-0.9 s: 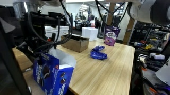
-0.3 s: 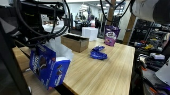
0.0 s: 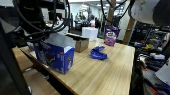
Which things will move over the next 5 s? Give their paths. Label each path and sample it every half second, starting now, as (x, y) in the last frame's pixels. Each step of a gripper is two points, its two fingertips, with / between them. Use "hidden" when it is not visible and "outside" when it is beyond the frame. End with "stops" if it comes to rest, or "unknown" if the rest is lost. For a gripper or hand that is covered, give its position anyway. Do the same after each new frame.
blue Oreo Cakesters box: (54, 55) (60, 56) (67, 57) (74, 54) (74, 53) (75, 52) (75, 51) (75, 51) (73, 50) (72, 49) (70, 49)
gripper: (42, 50)/(41, 50) (46, 48)/(45, 48) (57, 48)/(56, 48) (64, 49)/(64, 49) (64, 47)/(64, 47) (66, 47)/(66, 47) (68, 46)/(64, 47) (65, 41)/(56, 45) (60, 37)/(49, 42) (59, 34)/(47, 39) (58, 30)/(46, 34)

